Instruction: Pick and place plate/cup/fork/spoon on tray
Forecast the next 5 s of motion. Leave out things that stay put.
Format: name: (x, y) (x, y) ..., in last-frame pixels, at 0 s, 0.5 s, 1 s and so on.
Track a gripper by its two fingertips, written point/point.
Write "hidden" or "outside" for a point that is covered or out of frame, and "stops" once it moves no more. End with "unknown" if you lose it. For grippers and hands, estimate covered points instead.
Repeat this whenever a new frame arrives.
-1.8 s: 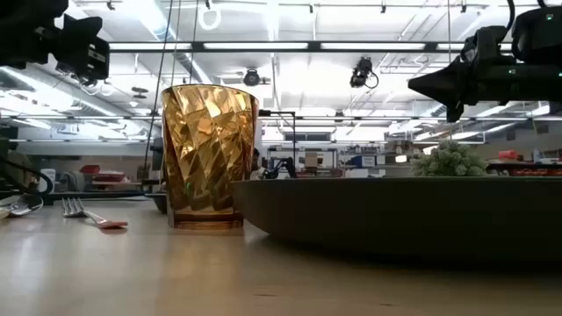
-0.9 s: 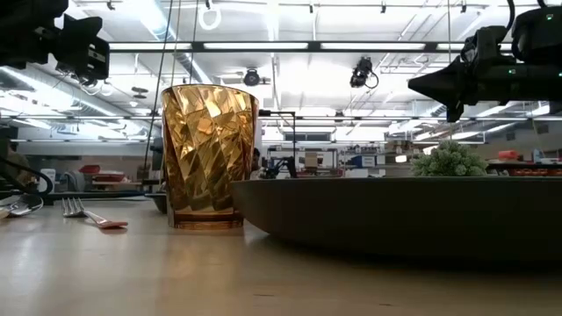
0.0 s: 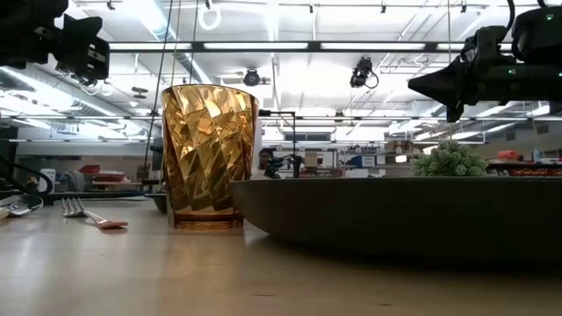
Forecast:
robot's left gripper: (99, 24)/(67, 6) (100, 17)/outside (121, 18)/(98, 0) (134, 28)/(120, 13) (135, 24)/(123, 9) (136, 25)/(124, 10) (142, 57)/(133, 41) (140, 99)/(132, 83) (140, 126)/(133, 113) (143, 119)/(135, 103) (144, 120)/(136, 105)
robot's right gripper: (407, 86)/(407, 87) (411, 57)/(410, 59) (403, 5)/(402, 7) (339, 21)/(338, 22) (295, 12)/(294, 13) (234, 73)/(234, 75) (226, 75)/(227, 84) (220, 46)/(223, 59) (208, 59)/(212, 71) (200, 85)/(204, 92) (211, 97)/(214, 104)

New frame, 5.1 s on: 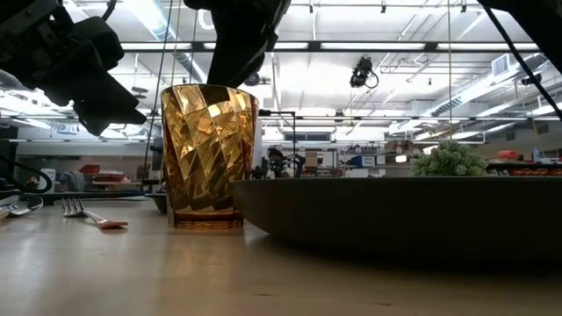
amber faceted cup: (209, 156) (209, 156) (209, 156) (220, 152) (239, 141) (280, 103) (318, 129) (341, 139) (353, 137) (374, 142) (368, 164)
dark round plate: (413, 218) (413, 218) (413, 218) (422, 218) stops
robot's left gripper: (144, 120)/(137, 105) (144, 120)/(137, 106) (144, 120)/(137, 106) (144, 120)/(137, 105) (144, 120)/(137, 105) (144, 120)/(137, 105) (144, 120)/(137, 106) (148, 120)/(142, 107) (148, 120)/(142, 107) (151, 120)/(149, 108) (152, 120)/(149, 108)
robot's right gripper: (211, 96)/(214, 103) (223, 114)/(226, 121) (234, 122)/(237, 128) (235, 125)/(235, 125) (244, 104)/(244, 104) (291, 86)/(291, 86) (322, 113)/(322, 113) (343, 118)/(343, 118) (350, 119)/(350, 119) (375, 123)/(375, 123) (373, 144)/(373, 144)

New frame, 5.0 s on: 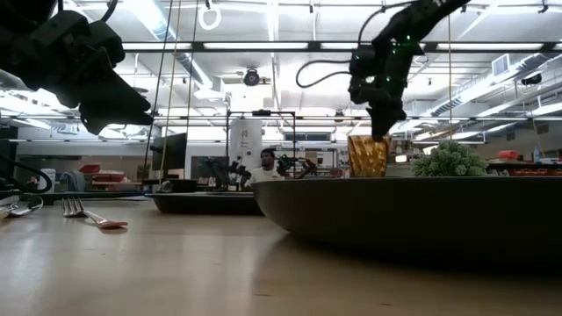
amber faceted cup: (368, 164) (378, 172) stops
robot's left gripper: (152, 120)/(149, 108) (152, 120)/(149, 108) (152, 120)/(149, 108) (152, 120)/(149, 108) (152, 120)/(149, 108) (152, 120)/(150, 108) (153, 120)/(150, 108) (164, 102)/(160, 98) (171, 80)/(167, 80) stops
robot's right gripper: (373, 144)/(373, 144) (382, 155)/(382, 155) (383, 158)/(385, 159) (383, 154)/(387, 155) (382, 141)/(387, 144) (346, 115)/(350, 119) (321, 102)/(320, 109) (398, 129)/(400, 139) (510, 173)/(516, 178) (552, 206)/(560, 212) (555, 211)/(557, 212)

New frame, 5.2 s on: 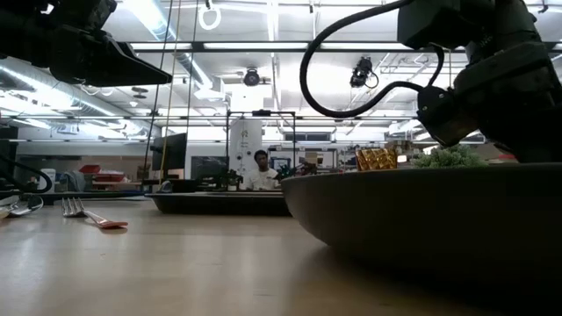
dark round plate: (444, 221) (398, 210) (368, 143) (363, 164) (357, 185) (355, 191) stops
robot's left gripper: (171, 78)/(167, 79) (171, 78)/(167, 79) (171, 78)/(167, 78) (171, 76)/(167, 76) (172, 76)/(168, 76) (172, 76)/(168, 76) (163, 68)/(150, 60) (158, 84)/(152, 61) (153, 132)/(159, 111) (141, 145)/(160, 129) (81, 179)/(114, 174)
robot's right gripper: (559, 211)/(559, 211) (463, 169)/(463, 170) (421, 139)/(421, 139) (421, 164)/(421, 164) (419, 177)/(422, 179) (419, 178)/(427, 181) (376, 118)/(380, 125) (329, 92)/(329, 99) (330, 90)/(331, 91) (336, 80)/(336, 80) (333, 69)/(334, 69)

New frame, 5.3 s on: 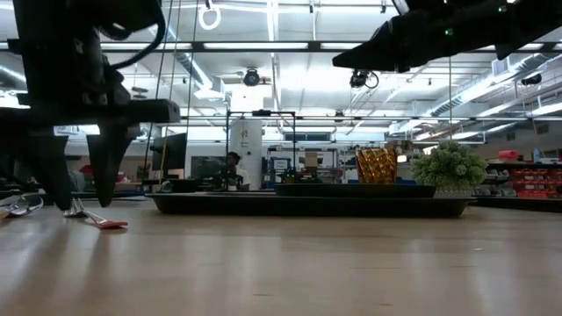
fork with red handle: (93, 215) (84, 218) (69, 220) (79, 217) (101, 200) (172, 187) (220, 183) (240, 181) (244, 192) hidden hidden
robot's left gripper: (70, 207)/(106, 204) (59, 224)/(95, 224) (79, 227)/(87, 228) (83, 220)/(86, 221) (112, 205)/(115, 204) (190, 189)/(193, 188) (238, 175)/(240, 174) (247, 174)/(249, 173) (258, 190)/(261, 189) (255, 191)/(265, 187) (239, 205)/(250, 201)

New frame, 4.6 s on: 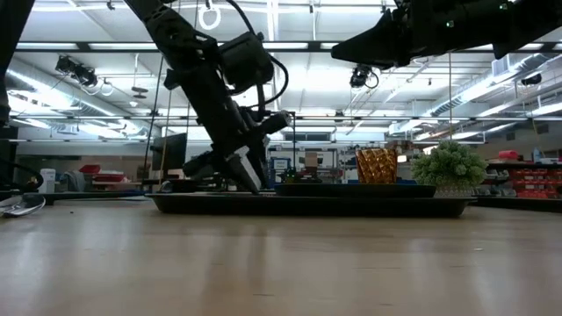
robot's left gripper: (258, 192)/(268, 187) (240, 205)/(252, 200) (243, 207)/(254, 203) (253, 204)/(264, 199) (258, 196)/(268, 191) (247, 153)/(258, 145) (79, 146)/(100, 137) outside outside/(2, 176) outside/(1, 205) outside
robot's right gripper: (331, 53)/(331, 55) (331, 53)/(331, 55) (331, 53)/(331, 55) (332, 52)/(331, 54) (333, 50)/(332, 52) (333, 58)/(333, 60) (334, 64)/(334, 65) (334, 62)/(333, 63) (333, 59)/(333, 60) stops

